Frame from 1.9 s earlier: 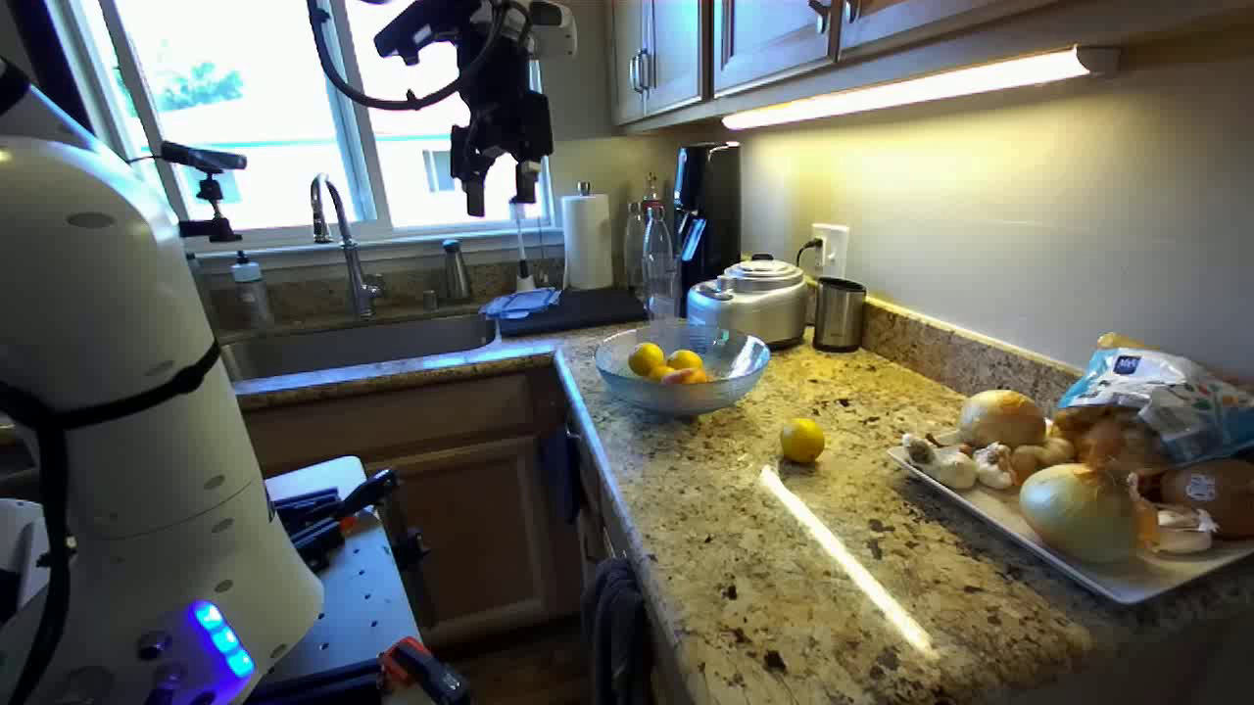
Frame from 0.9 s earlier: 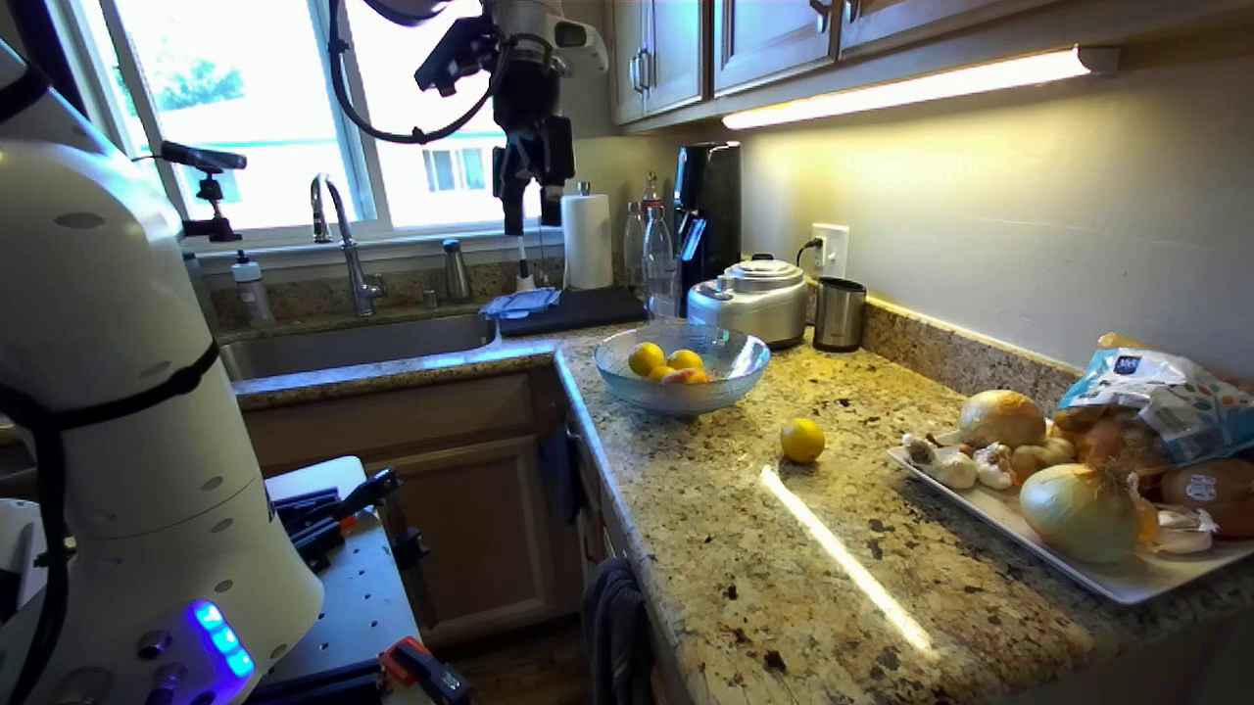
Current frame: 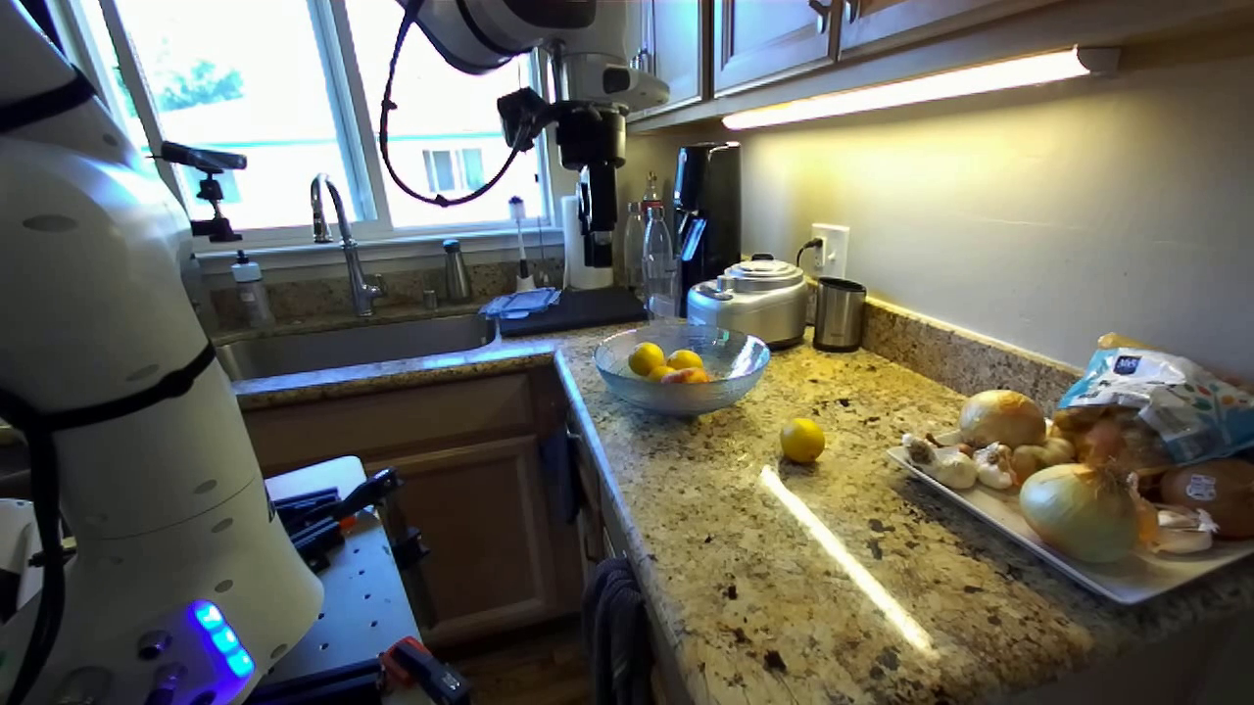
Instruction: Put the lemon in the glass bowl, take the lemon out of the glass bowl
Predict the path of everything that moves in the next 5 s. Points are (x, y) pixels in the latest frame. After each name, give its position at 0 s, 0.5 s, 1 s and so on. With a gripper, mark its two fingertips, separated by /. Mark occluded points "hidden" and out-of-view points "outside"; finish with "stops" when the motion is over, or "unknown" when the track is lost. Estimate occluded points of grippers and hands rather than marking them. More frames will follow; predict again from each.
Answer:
gripper: (606, 266)/(596, 265) (611, 274)/(612, 269) (641, 299)/(661, 286) (673, 328)/(707, 307) (677, 329)/(713, 309) (717, 338)/(767, 316) (751, 373)/(806, 348) (767, 402)/(821, 378) (775, 424)/(828, 401) (777, 441)/(833, 422) (776, 450)/(831, 434)

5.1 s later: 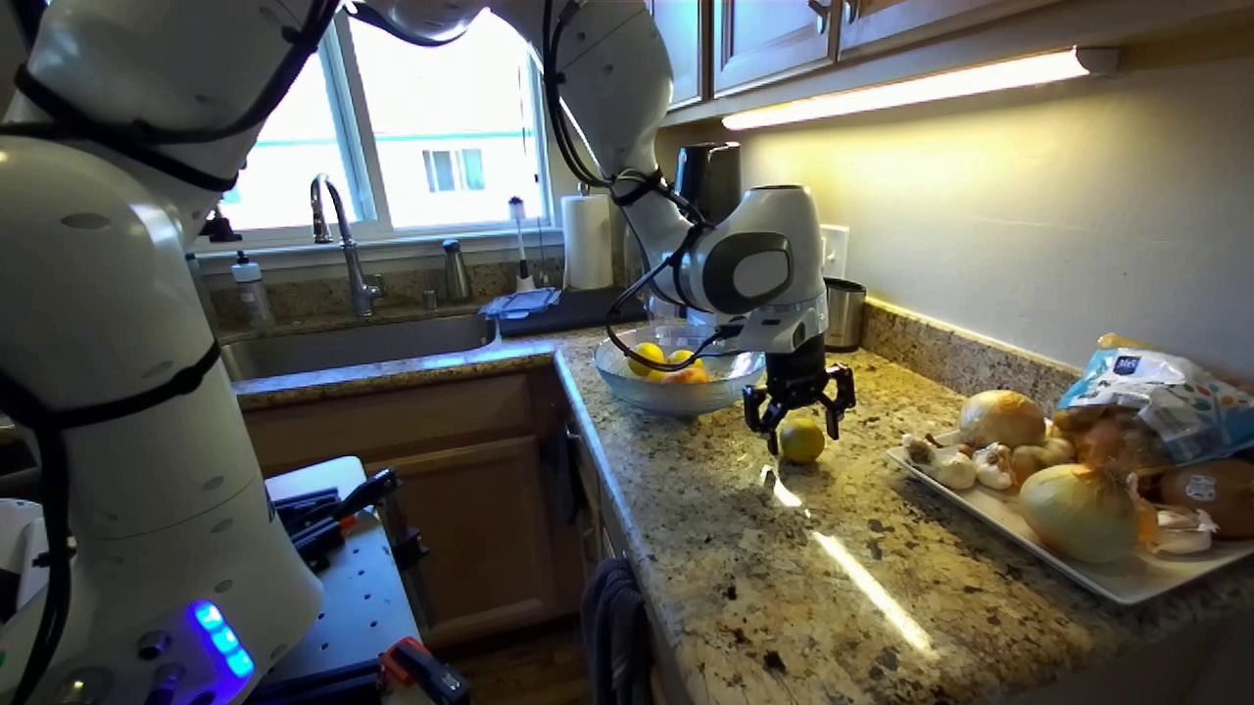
yellow lemon: (801, 441) (809, 419) (803, 362) (756, 316) (715, 316) (710, 337) (710, 356) (709, 372) stops
gripper: (776, 450)/(830, 435) (794, 430)/(829, 419) (789, 372)/(823, 358) (741, 321)/(769, 305) (701, 324)/(722, 309) (701, 348)/(719, 332) (702, 355)/(721, 337) (704, 333)/(730, 304) (693, 313)/(722, 287) (685, 323)/(719, 300) (679, 345)/(716, 325)

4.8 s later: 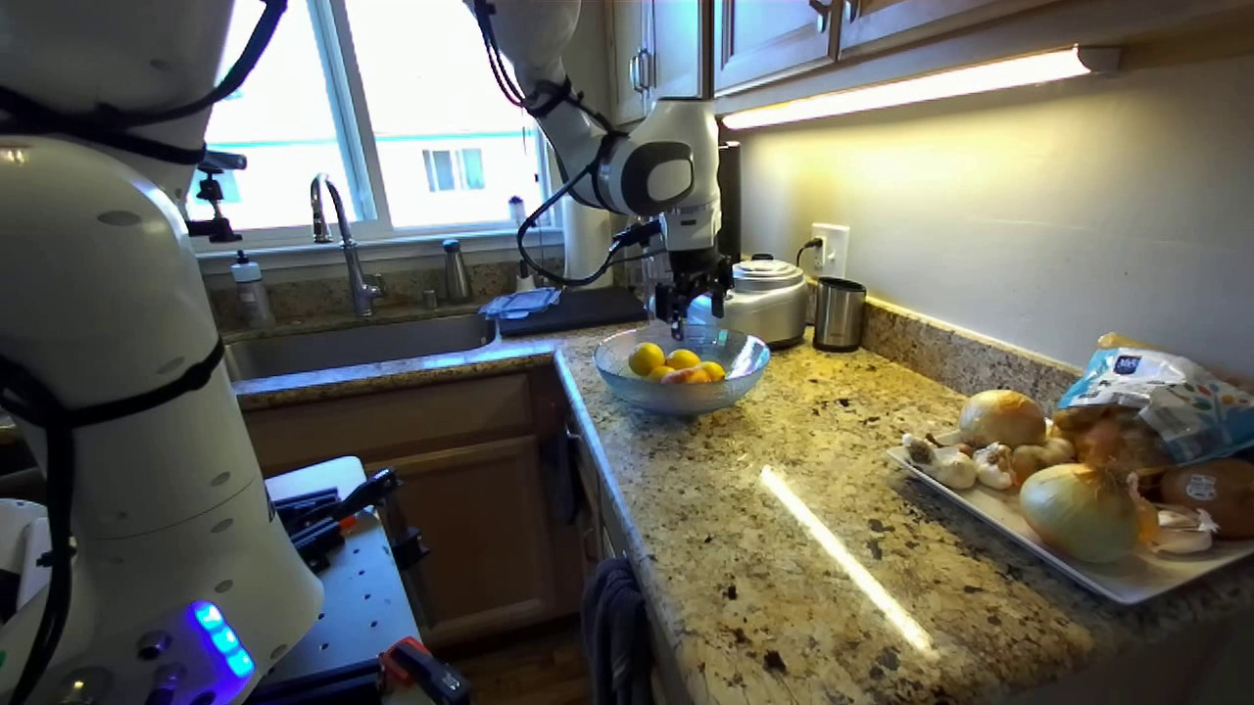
yellow lemon: (709, 372) (709, 372) (709, 372) (709, 372) (709, 372) (709, 372) (711, 373) (713, 374) (715, 369) (731, 341) (774, 325)
gripper: (681, 337)/(716, 316) (675, 353)/(714, 335) (675, 362)/(715, 347) (683, 368)/(724, 354) (685, 368)/(726, 355) (681, 367)/(723, 353) (691, 377)/(728, 365) (694, 376)/(720, 369) (696, 372)/(721, 364) (711, 341)/(736, 331) (760, 318)/(787, 304)

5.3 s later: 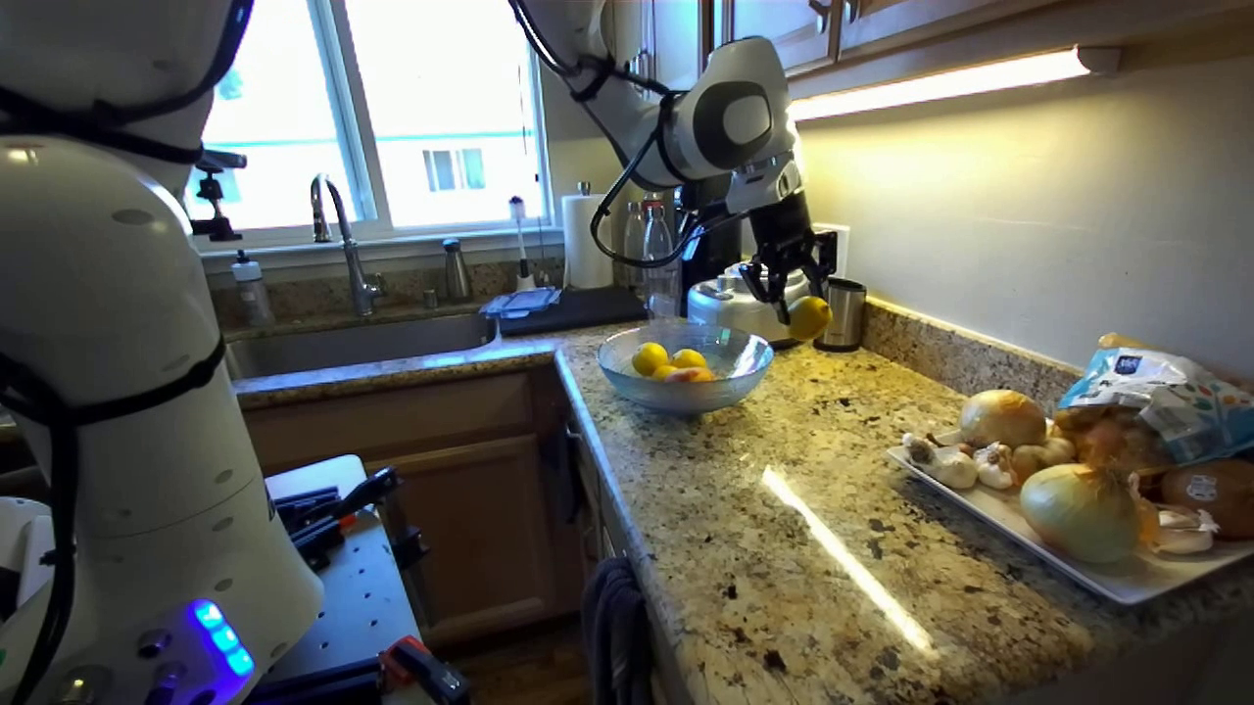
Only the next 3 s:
yellow lemon: (807, 317) (809, 368) (801, 419) (790, 444) (798, 451) stops
gripper: (787, 321)/(817, 307) (790, 371)/(825, 360) (780, 415)/(819, 408) (767, 442)/(804, 438) (772, 413)/(826, 403) (732, 353)/(794, 341) (706, 325)/(768, 315)

